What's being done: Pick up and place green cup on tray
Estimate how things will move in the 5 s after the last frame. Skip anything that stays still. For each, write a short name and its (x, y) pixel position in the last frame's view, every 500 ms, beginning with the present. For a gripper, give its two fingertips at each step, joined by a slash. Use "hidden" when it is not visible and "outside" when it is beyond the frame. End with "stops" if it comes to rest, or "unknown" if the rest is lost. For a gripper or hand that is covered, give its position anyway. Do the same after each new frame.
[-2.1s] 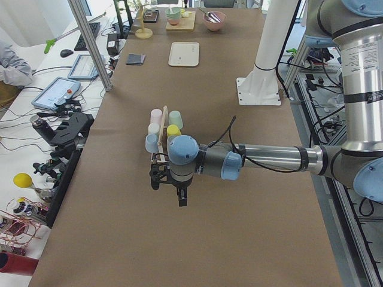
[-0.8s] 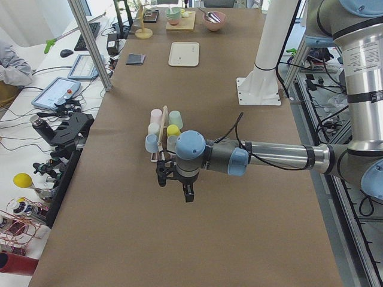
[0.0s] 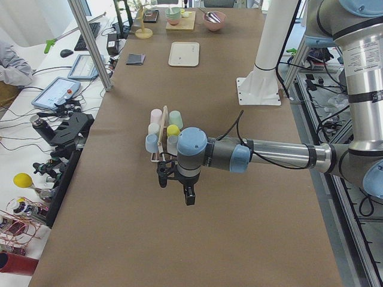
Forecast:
robot's left gripper: (188, 202)/(185, 181) (189, 199)/(186, 179) (195, 200)/(191, 180) (182, 181)/(183, 163) (172, 147)/(182, 134) (176, 123)/(189, 116) (179, 107)/(194, 109) (175, 99)/(190, 106) (177, 98)/(191, 107) (178, 102)/(191, 111) (175, 105)/(187, 113)
robot's right gripper: (186, 8)/(187, 3) (186, 8)/(187, 3) (185, 9)/(186, 4) (183, 17)/(185, 12) (185, 29)/(187, 25) (186, 36)/(186, 32) (187, 40)/(188, 36) (187, 43)/(187, 38) (186, 44)/(186, 39) (186, 44)/(186, 41) (186, 44)/(186, 42)

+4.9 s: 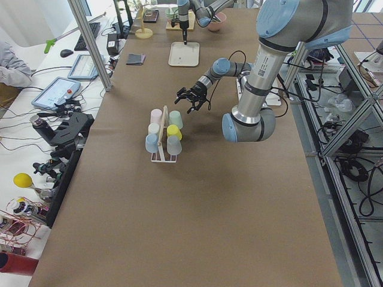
light green cup: (176, 120) (176, 120) (176, 120) (176, 119) (174, 119) (173, 118) (174, 119) (176, 120) (179, 114) (182, 109) (185, 104)
cream rectangular tray: (184, 54) (184, 54) (183, 53) (181, 54) (174, 55) (167, 56) (166, 68) (167, 81) (167, 83) (167, 86) (167, 88)
robot's left gripper: (176, 104)/(187, 113) (173, 107)/(184, 116) (173, 111)/(184, 120) (170, 112)/(181, 121) (167, 112)/(177, 122) (168, 114)/(178, 123) (169, 114)/(179, 124) (170, 116)/(179, 124) (171, 114)/(180, 122) (174, 109)/(183, 116) (179, 99)/(190, 107)
robot's right gripper: (186, 44)/(186, 42) (186, 44)/(186, 43) (186, 43)/(186, 43) (182, 40)/(182, 39) (177, 37)/(177, 37) (169, 42)/(169, 42) (168, 56)/(168, 56) (169, 67)/(169, 67) (169, 71)/(169, 71) stops

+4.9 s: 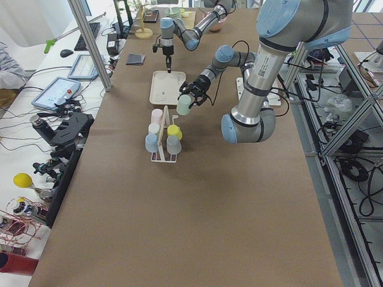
light green cup: (184, 105) (187, 97) (188, 89) (180, 84) (172, 78) (164, 74) (159, 78) (157, 80) stops
robot's left gripper: (179, 100)/(189, 108) (186, 93)/(196, 100) (188, 92)/(193, 93) (182, 86)/(185, 82) (173, 80)/(176, 74) (165, 81)/(168, 74) (160, 86)/(162, 79) (157, 88)/(159, 81) (156, 88)/(158, 81) (156, 90)/(158, 83) (158, 90)/(160, 83)
robot's right gripper: (169, 73)/(169, 73) (167, 71)/(167, 71) (166, 72)/(166, 71) (165, 73)/(166, 72) (163, 71)/(164, 67) (159, 51)/(161, 47) (160, 34)/(160, 29) (167, 20)/(166, 14) (170, 8)/(169, 2) (176, 1)/outside (181, 1)/outside

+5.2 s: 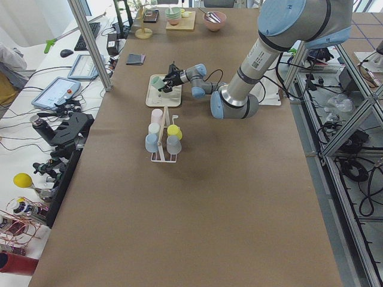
robot's left gripper: (159, 90)/(160, 83) (160, 91)/(161, 84) (160, 91)/(162, 83) (162, 91)/(164, 82) (164, 87)/(167, 77) (166, 82)/(169, 71) (164, 77)/(170, 67) (155, 88)/(160, 78) (140, 112)/(147, 101) (137, 149)/(146, 135) (159, 194)/(166, 175)
robot's right gripper: (183, 2)/outside (182, 5)/outside (182, 6)/(182, 0) (186, 7)/(186, 1) (187, 7)/(187, 2) stops

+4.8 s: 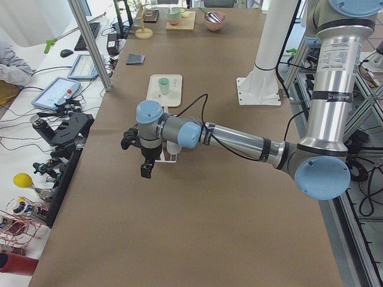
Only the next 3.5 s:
robot's left gripper: (149, 177)/(157, 161) (171, 213)/(177, 191) (177, 221)/(181, 198) (179, 224)/(182, 202) stops

